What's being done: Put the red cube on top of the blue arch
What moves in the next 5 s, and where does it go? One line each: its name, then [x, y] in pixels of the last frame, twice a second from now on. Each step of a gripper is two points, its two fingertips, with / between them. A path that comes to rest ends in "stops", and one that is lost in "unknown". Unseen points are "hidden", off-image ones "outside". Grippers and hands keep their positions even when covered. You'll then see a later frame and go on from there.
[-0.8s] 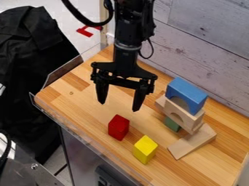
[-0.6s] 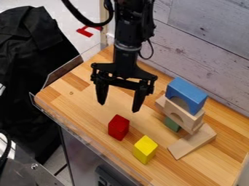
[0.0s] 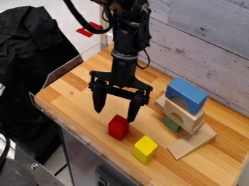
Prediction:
red cube: [119, 127] [119, 127] [119, 127] [119, 127] [119, 127] [116, 125] [151, 85] [160, 84] [170, 84] [178, 83] [182, 83]
black robot gripper: [98, 112]/[130, 122] [96, 113]/[124, 125] [96, 115]/[123, 127] [104, 118]/[130, 130] [100, 123]/[127, 136] [102, 124]/[122, 133] [135, 87]/[156, 96] [145, 85]/[166, 95] [155, 82]/[176, 93] [164, 81]/[184, 92] [167, 81]/[188, 92]

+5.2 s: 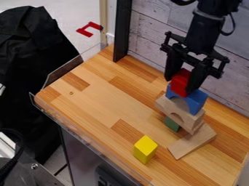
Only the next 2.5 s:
red cube: [183, 82] [186, 81] [190, 79] stops
black robot gripper: [168, 80]/[189, 92] [171, 79]/[192, 91] [168, 80]/[198, 94] [163, 70]/[197, 82] [139, 54]/[172, 65] [101, 66]/[130, 78]

